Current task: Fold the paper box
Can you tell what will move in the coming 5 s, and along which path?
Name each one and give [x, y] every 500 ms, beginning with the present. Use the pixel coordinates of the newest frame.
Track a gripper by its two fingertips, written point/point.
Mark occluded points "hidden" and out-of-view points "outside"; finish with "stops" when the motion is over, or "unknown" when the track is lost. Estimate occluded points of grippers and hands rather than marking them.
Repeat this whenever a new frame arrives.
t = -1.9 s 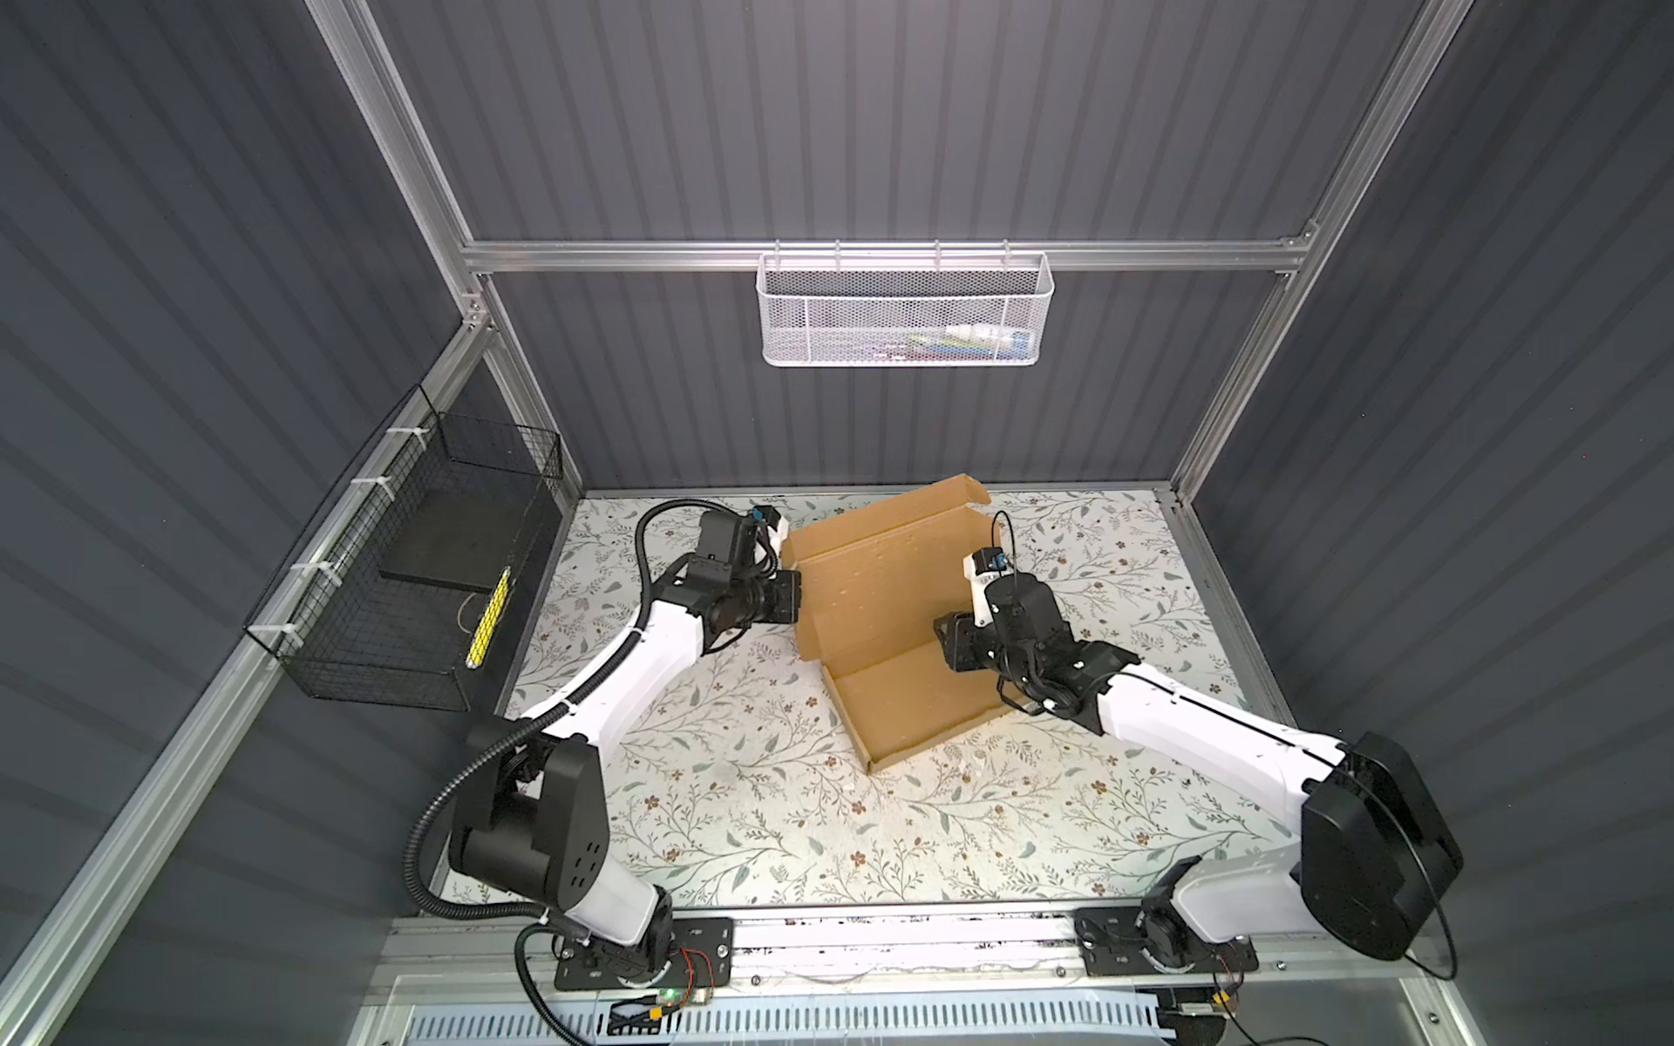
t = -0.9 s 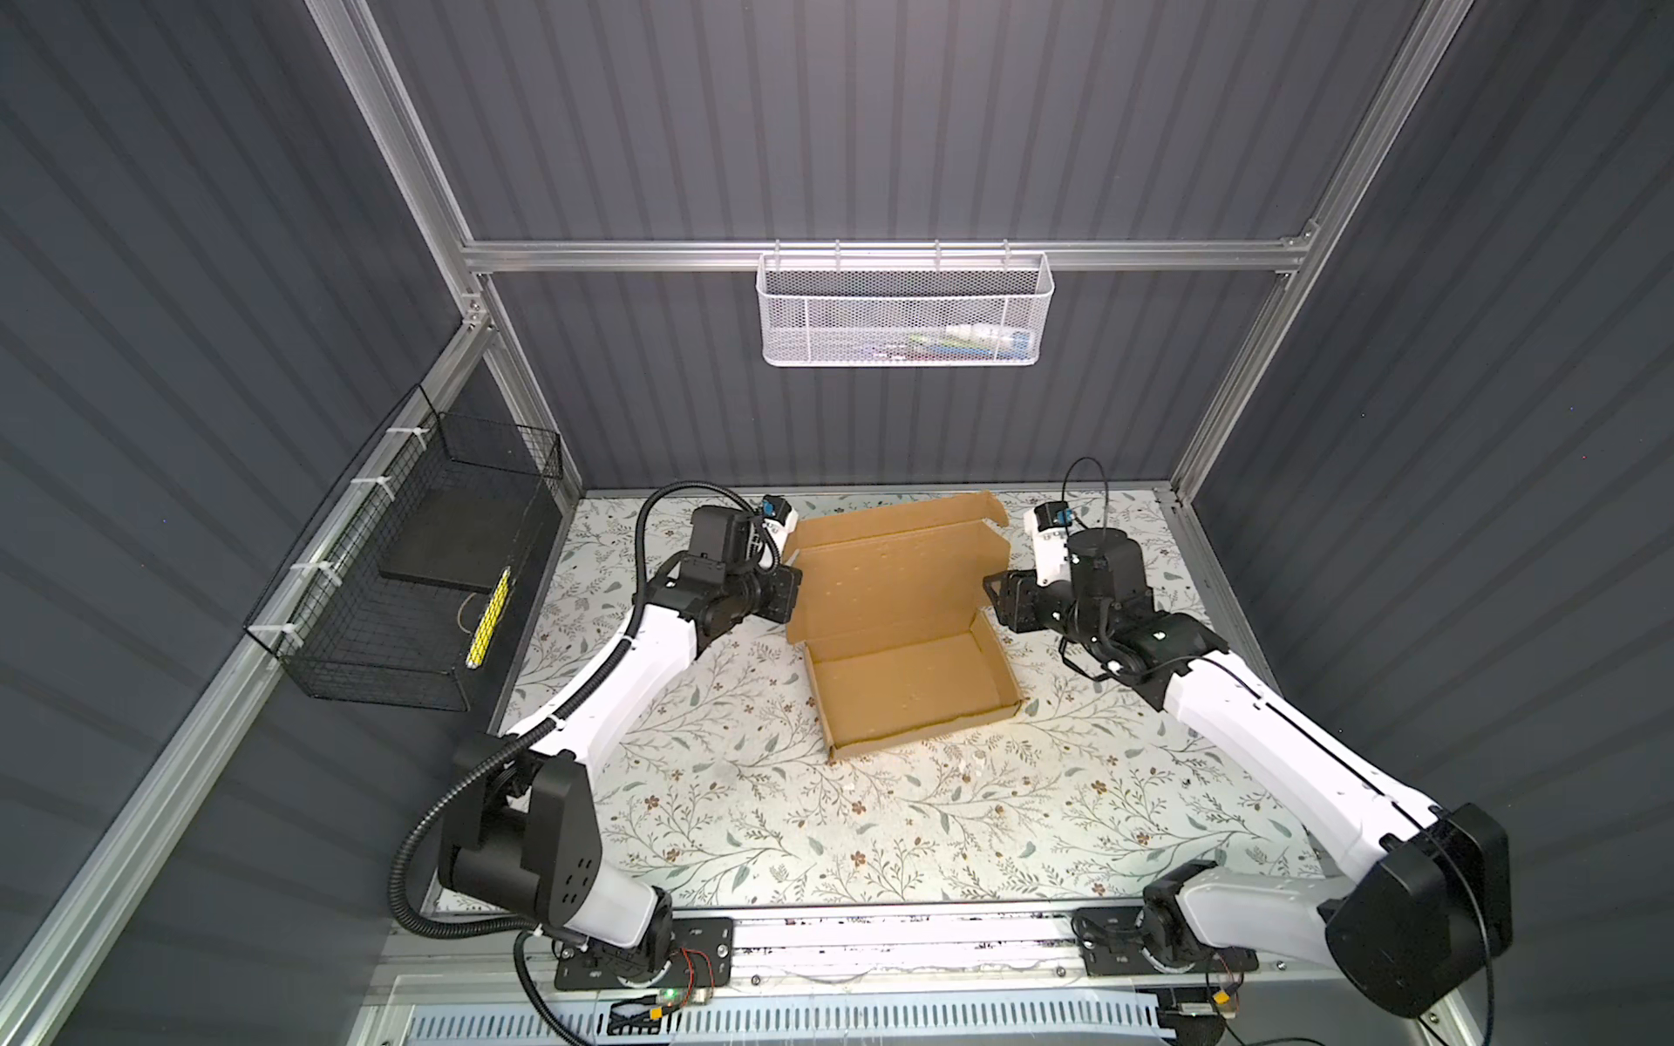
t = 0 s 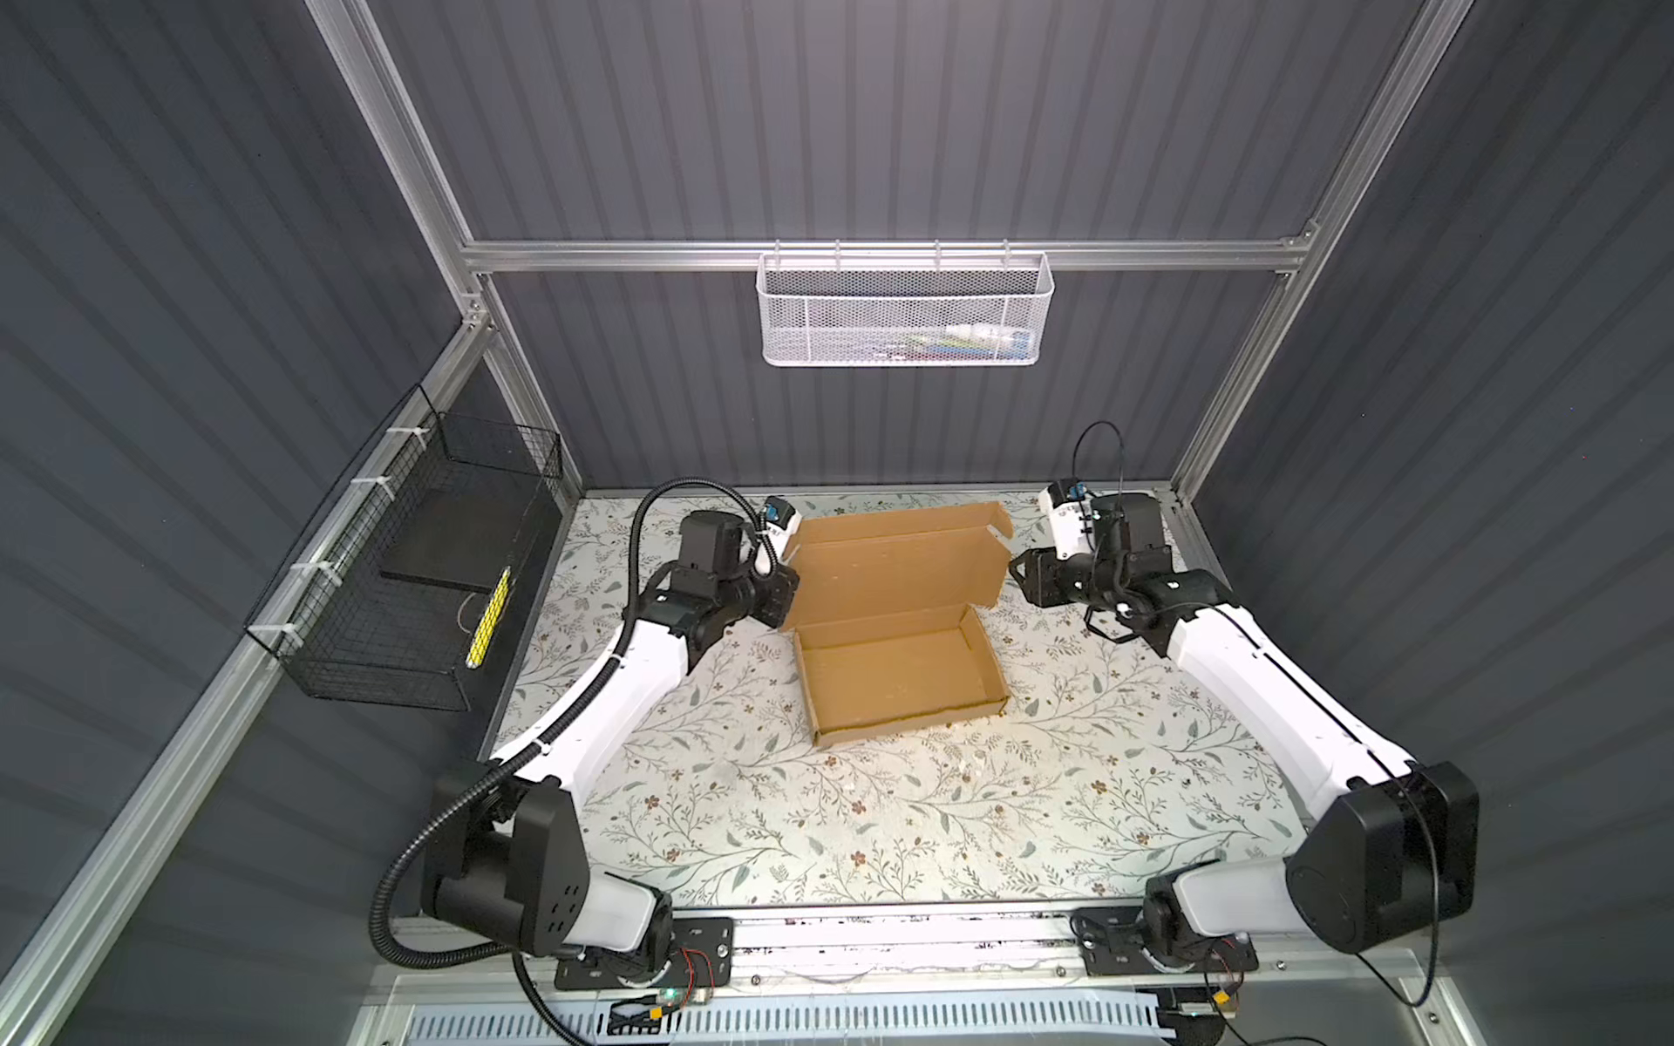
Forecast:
robot's right gripper: [1011, 565]/[1040, 560] [1001, 558]/[1027, 552] [994, 555]/[1016, 550] [990, 554]/[1005, 551] [996, 553]/[998, 553] [1000, 554]/[1000, 554] stops

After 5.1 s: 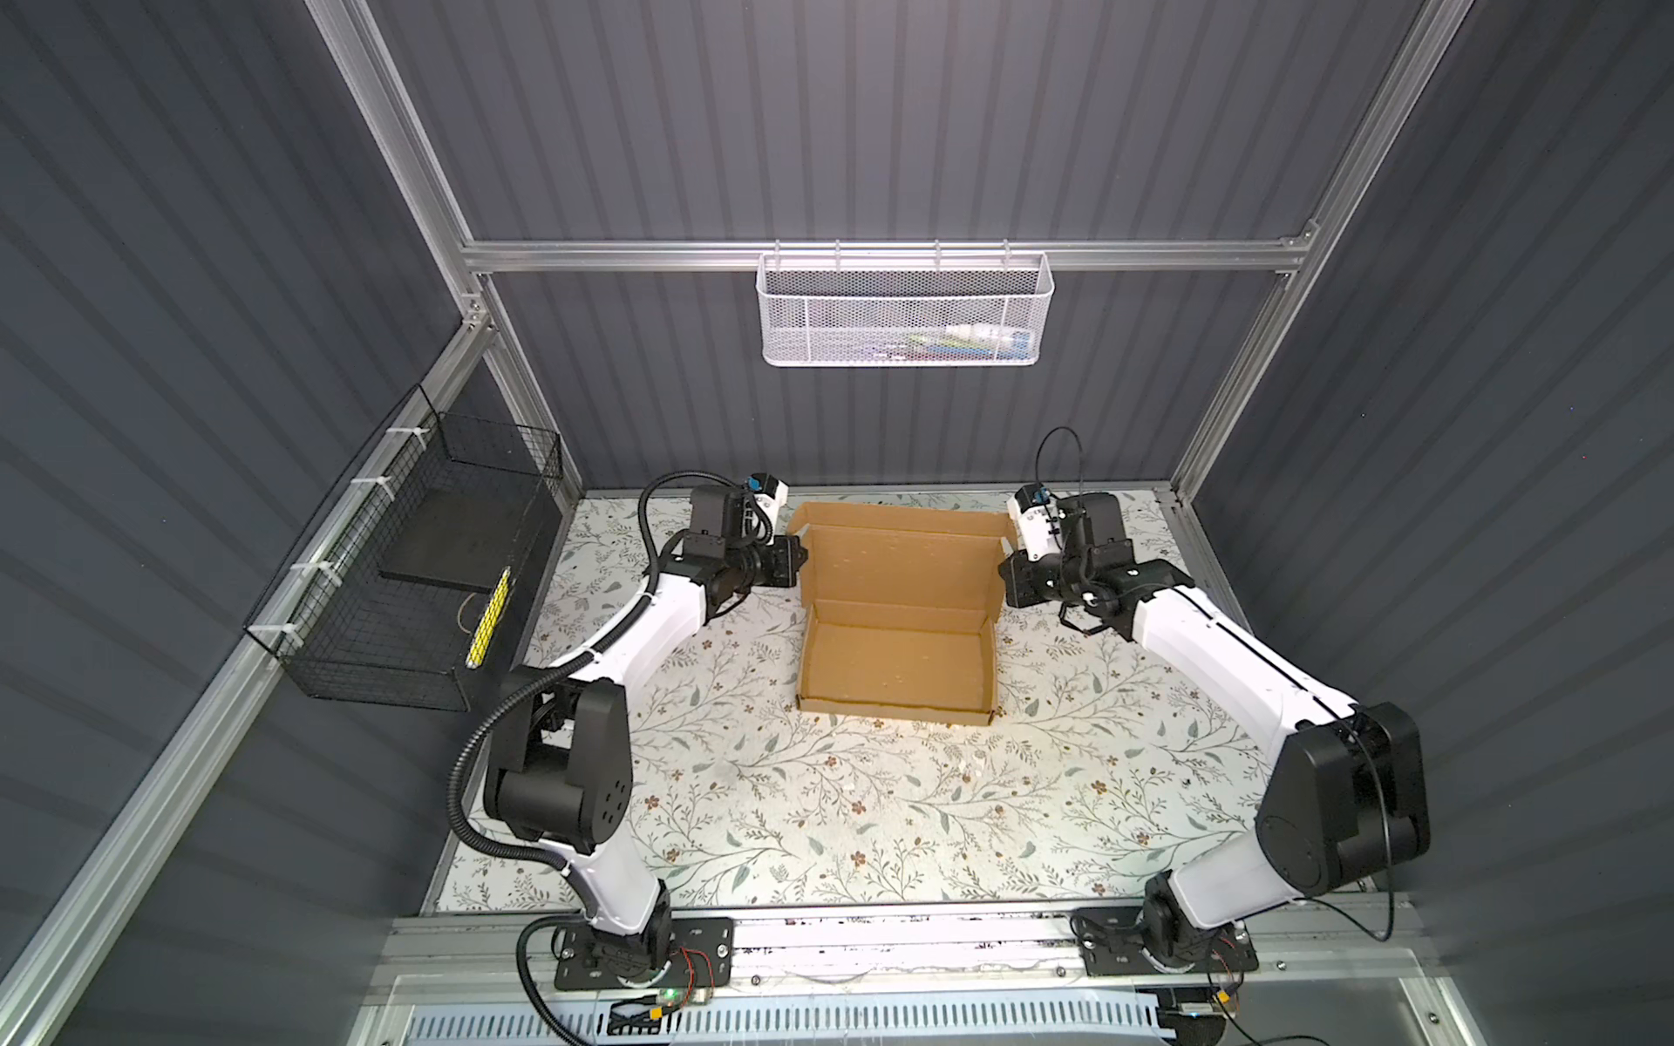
brown cardboard box: [900, 612] [900, 617] [900, 625] [896, 630] [892, 635] [890, 639] [888, 643] [887, 646] [885, 655] stops
robot's left gripper: [806, 555]/[807, 555] [809, 561]/[809, 561] [805, 571]/[806, 571] [802, 580]/[803, 580] [801, 587]/[801, 587] [800, 592]/[801, 592] [802, 606]/[806, 606] [801, 612]/[805, 611] [793, 624]/[796, 624] [785, 638]/[788, 638] [783, 638]/[787, 638]
robot's right gripper: [1001, 567]/[1002, 566] [1000, 573]/[1001, 572] [999, 588]/[1001, 588] [995, 598]/[997, 597] [991, 607]/[993, 607] [990, 613]/[992, 613] [989, 616]/[991, 616] [987, 619]/[988, 619] [986, 636]/[991, 635] [988, 649]/[1010, 644] [1008, 670]/[1036, 666]

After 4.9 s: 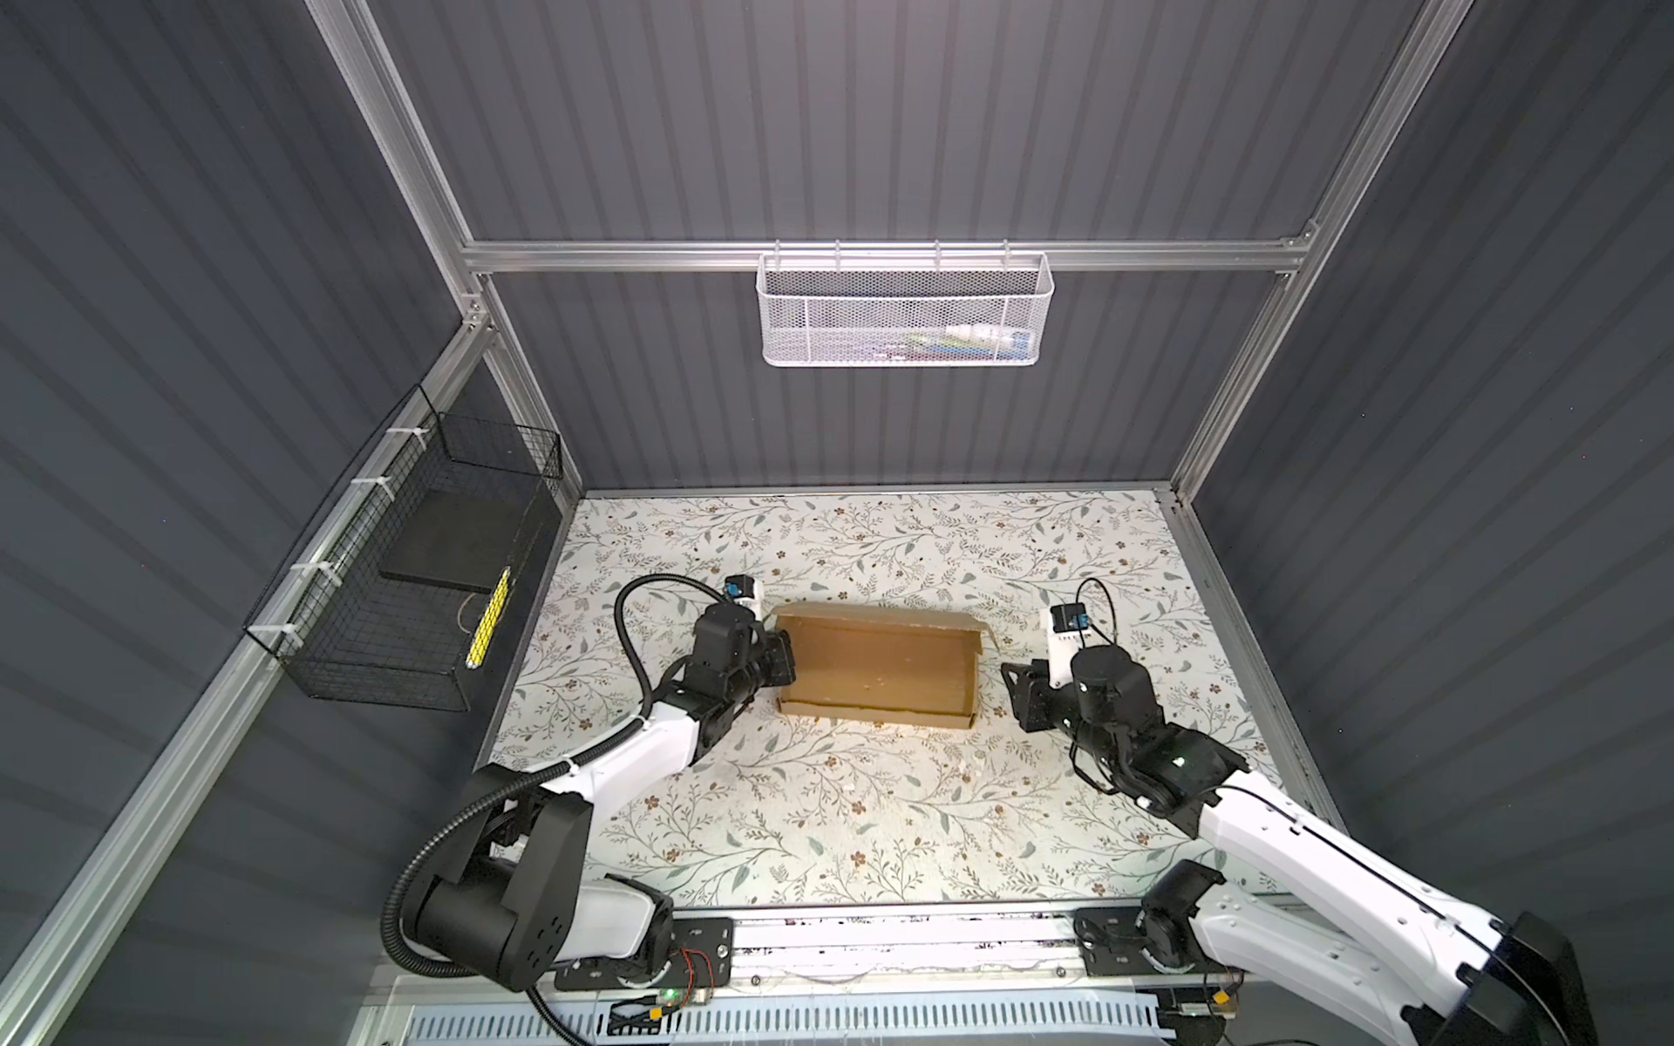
robot's left gripper: [784, 638]/[787, 638] [779, 646]/[787, 645] [775, 651]/[786, 650] [771, 650]/[784, 648] [767, 652]/[781, 651] [757, 662]/[772, 660] [743, 670]/[759, 668] [729, 675]/[747, 672] stops
robot's right gripper: [1003, 665]/[1030, 661] [1013, 665]/[1046, 661] [1003, 607]/[1042, 600] [965, 585]/[1006, 572] [943, 583]/[982, 569] [929, 587]/[966, 573] [920, 602]/[956, 587] [918, 611]/[953, 596] [920, 624]/[956, 611] [923, 638]/[958, 626] [921, 649]/[955, 637]

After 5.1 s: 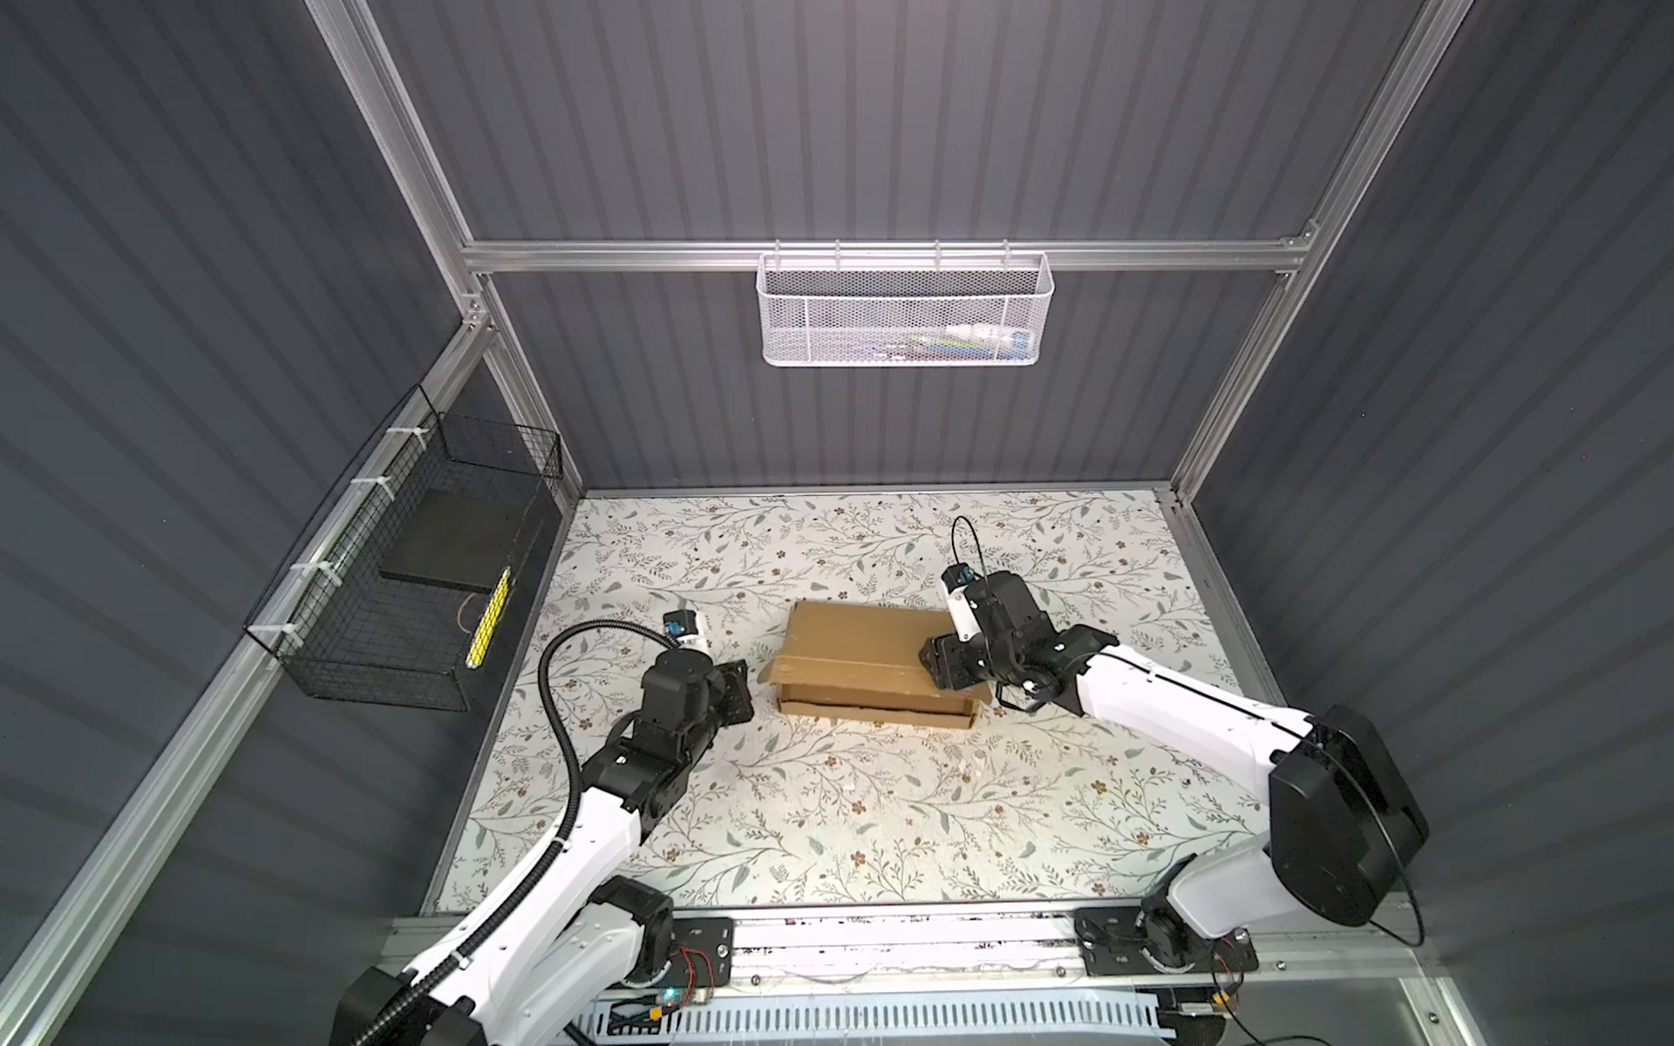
robot's left gripper: [722, 669]/[744, 665] [729, 663]/[751, 659] [747, 663]/[769, 660] [758, 673]/[779, 670] [767, 668]/[789, 665] [768, 669]/[788, 666] [770, 678]/[786, 676] [769, 655]/[783, 653] [774, 664]/[785, 663] stops

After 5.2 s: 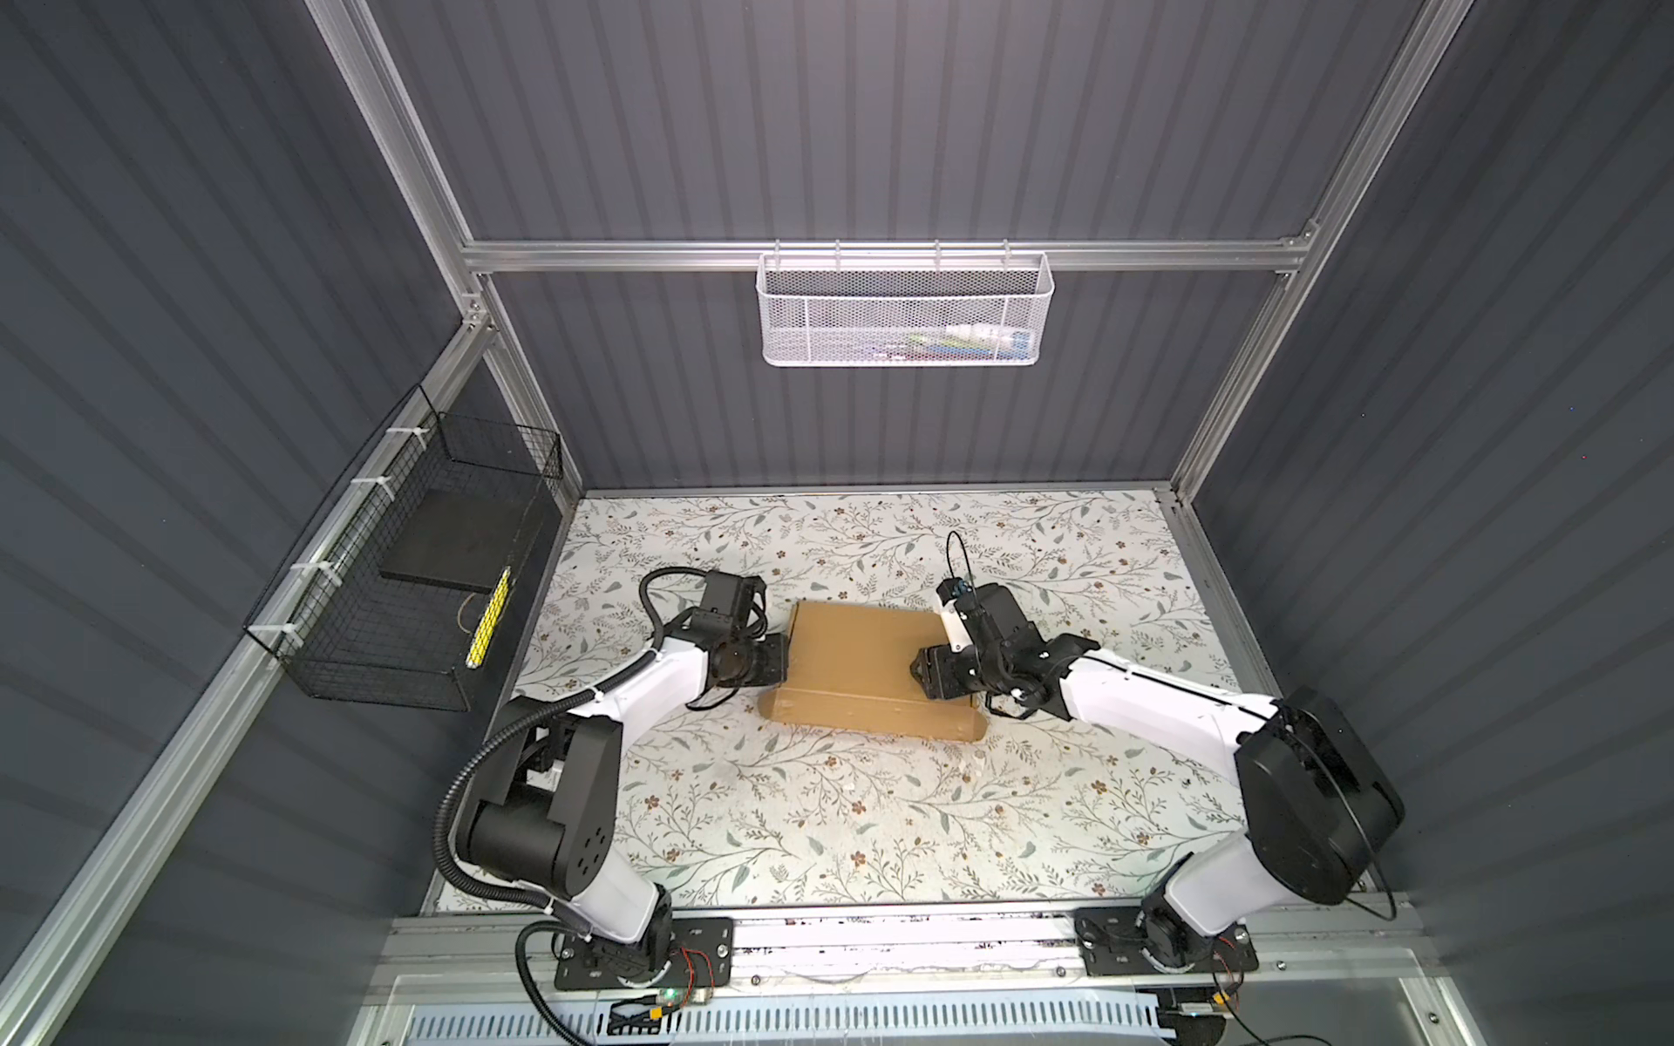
robot's right gripper: [913, 667]/[947, 658] [925, 640]/[964, 635] [930, 660]/[962, 658] [915, 675]/[941, 672] [913, 679]/[935, 678] [913, 678]/[934, 677] [913, 678]/[935, 677] [924, 641]/[958, 642] [968, 663]/[1012, 677] [967, 677]/[1005, 697] [961, 686]/[995, 709]

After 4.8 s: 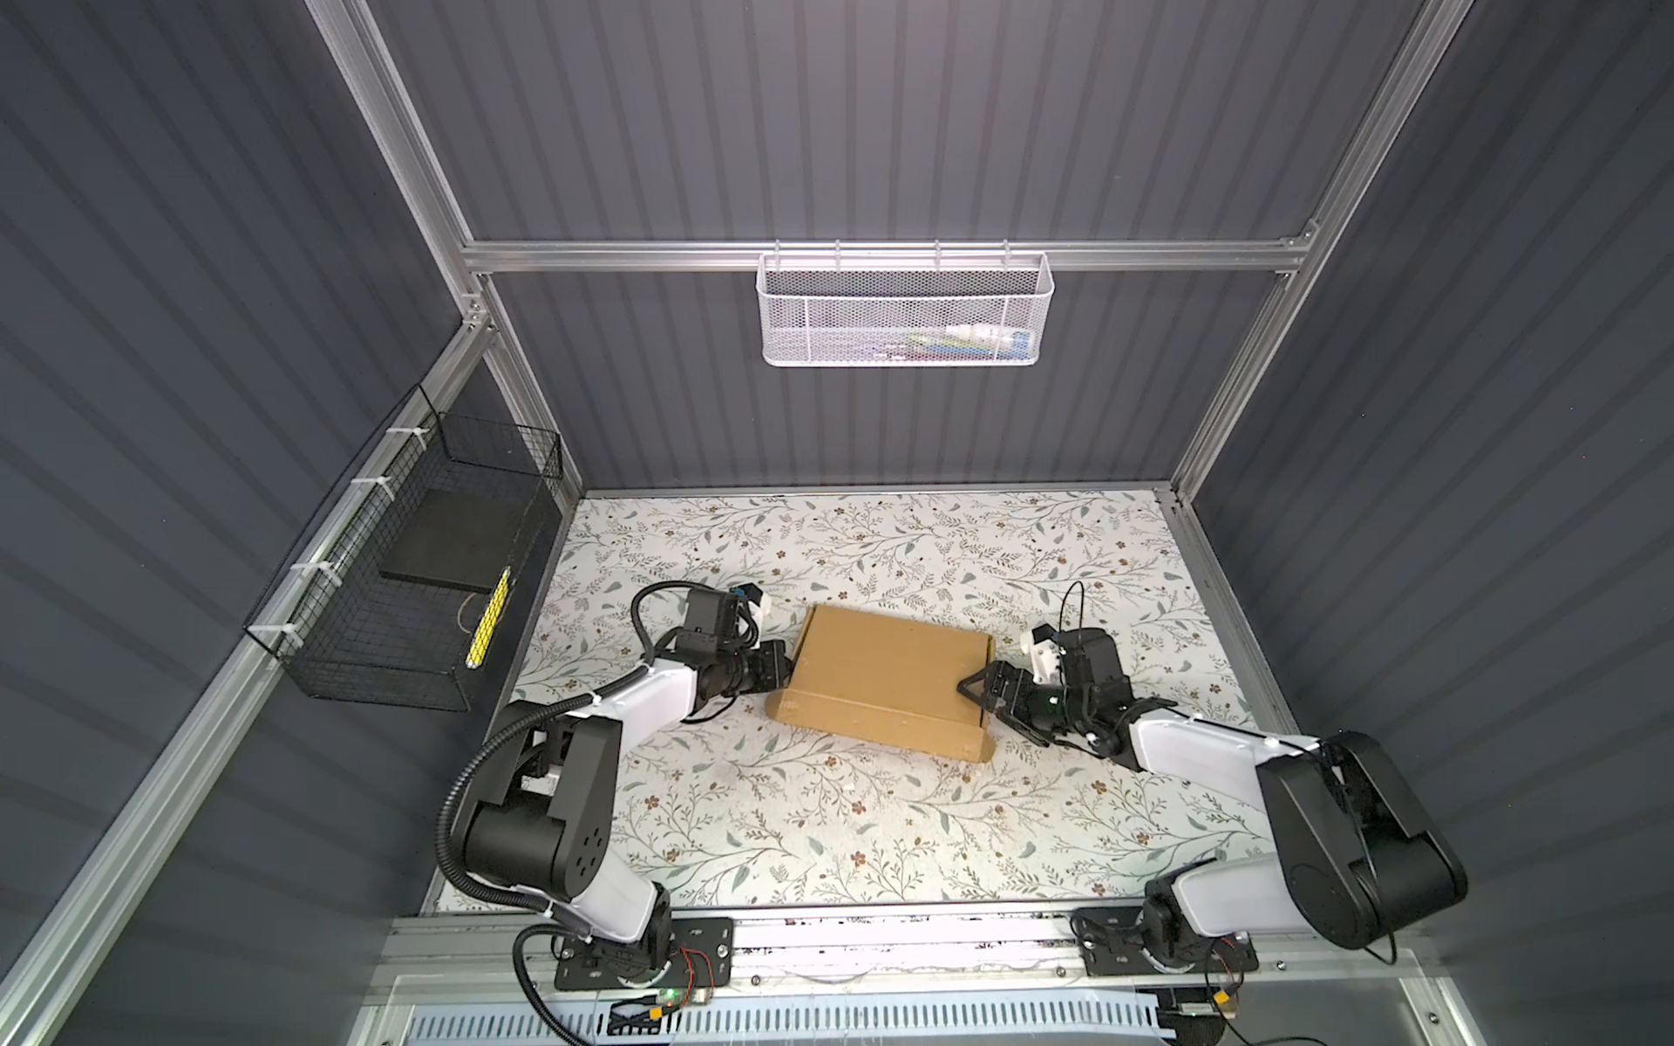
robot's right gripper: [963, 684]/[999, 707] [954, 679]/[984, 701] [953, 666]/[978, 686] [957, 658]/[980, 675] [955, 659]/[978, 676] [951, 656]/[979, 673] [949, 665]/[982, 678] [953, 659]/[984, 670] [949, 650]/[980, 668] [939, 658]/[970, 682] [931, 651]/[959, 672]

